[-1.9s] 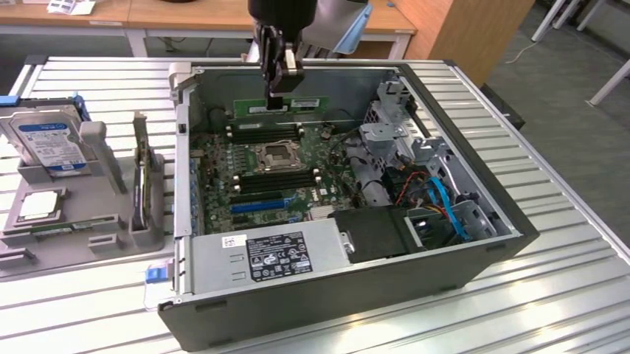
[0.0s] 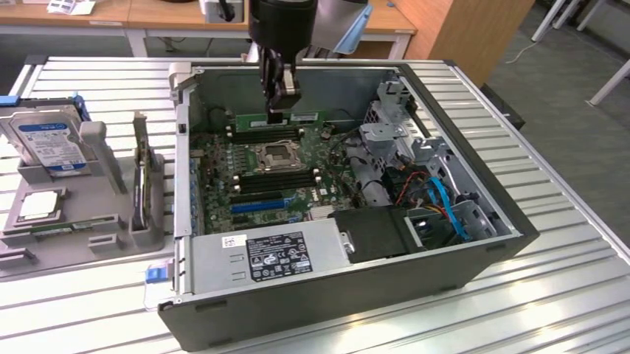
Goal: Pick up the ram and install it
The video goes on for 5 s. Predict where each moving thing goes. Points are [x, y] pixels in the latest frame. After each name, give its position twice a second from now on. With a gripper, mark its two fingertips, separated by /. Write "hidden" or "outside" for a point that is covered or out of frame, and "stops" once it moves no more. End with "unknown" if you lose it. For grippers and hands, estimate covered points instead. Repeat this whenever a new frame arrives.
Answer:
green RAM stick: [280, 120] [280, 126] [280, 129] [279, 133] [279, 137] [278, 142] [278, 147] [277, 151] [277, 154] [277, 158] [277, 161]
gripper: [272, 121]/[273, 122] [272, 126]/[273, 127] [272, 130]/[273, 132] [272, 135]/[273, 136] [272, 139]/[273, 141] [272, 144]/[272, 145] [272, 148]/[272, 149] [272, 152]/[272, 153] [272, 156]/[272, 157] [272, 159]/[272, 161] [271, 163]/[272, 165]

